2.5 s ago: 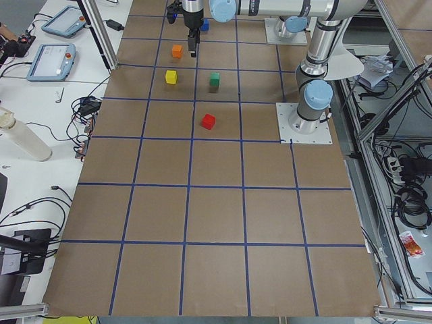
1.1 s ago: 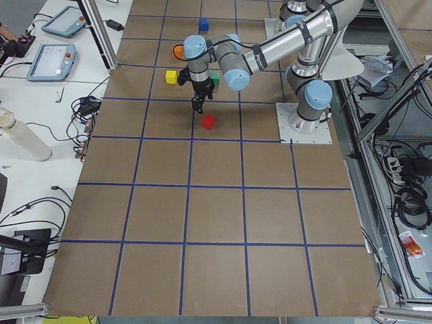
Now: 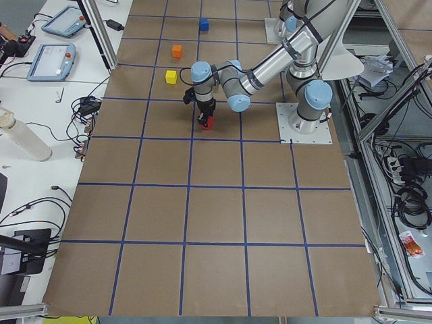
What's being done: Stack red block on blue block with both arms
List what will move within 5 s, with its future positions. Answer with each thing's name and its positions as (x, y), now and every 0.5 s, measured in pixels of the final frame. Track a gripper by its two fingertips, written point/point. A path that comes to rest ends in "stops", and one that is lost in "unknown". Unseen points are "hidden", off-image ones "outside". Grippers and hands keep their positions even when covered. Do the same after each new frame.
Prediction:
red block: (208, 122) (204, 99) (201, 76) (198, 61) (195, 63) stops
robot's left gripper: (206, 126)/(211, 119) (200, 99)/(203, 92) (199, 69)/(201, 62) (201, 64)/(202, 57) (199, 66)/(200, 59) (197, 65)/(198, 54) (192, 59)/(195, 47) (193, 61)/(199, 49) (198, 60)/(204, 48) stops
robot's right gripper: outside outside outside outside outside outside outside outside (191, 7)/outside (184, 31)/(194, 24) (183, 46)/(195, 40)

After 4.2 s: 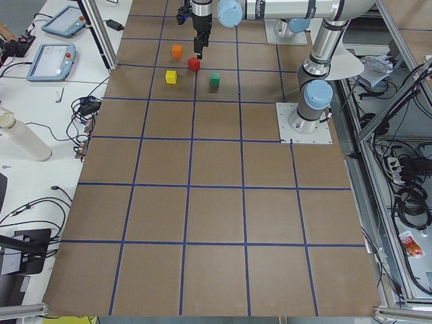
red block: (194, 64) (194, 64) (194, 64) (194, 64) (194, 64) (194, 64) (193, 59) (192, 54) (191, 51) hidden hidden
robot's right gripper: (187, 17)/(195, 10) (183, 39)/(194, 33) (185, 52)/(196, 46) (186, 60)/(197, 53) (188, 64)/(198, 57) (188, 66)/(199, 58) (190, 67)/(199, 62) (190, 65)/(197, 61) (191, 49)/(197, 44) (195, 27)/(199, 21) (201, 15)/(203, 10)

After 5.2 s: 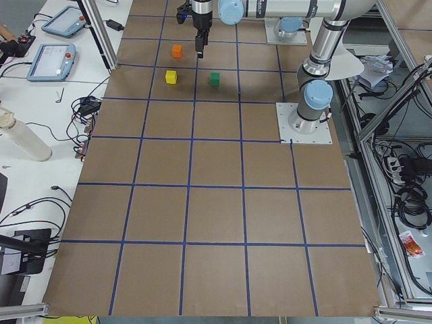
robot's right gripper: (204, 12)/(204, 7) (205, 12)/(205, 7) (205, 15)/(204, 11) (203, 18)/(203, 13) (203, 19)/(202, 14) (204, 19)/(203, 15) (205, 20)/(204, 15) (205, 20)/(204, 16) (205, 19)/(203, 12) (201, 10)/(200, 2) outside

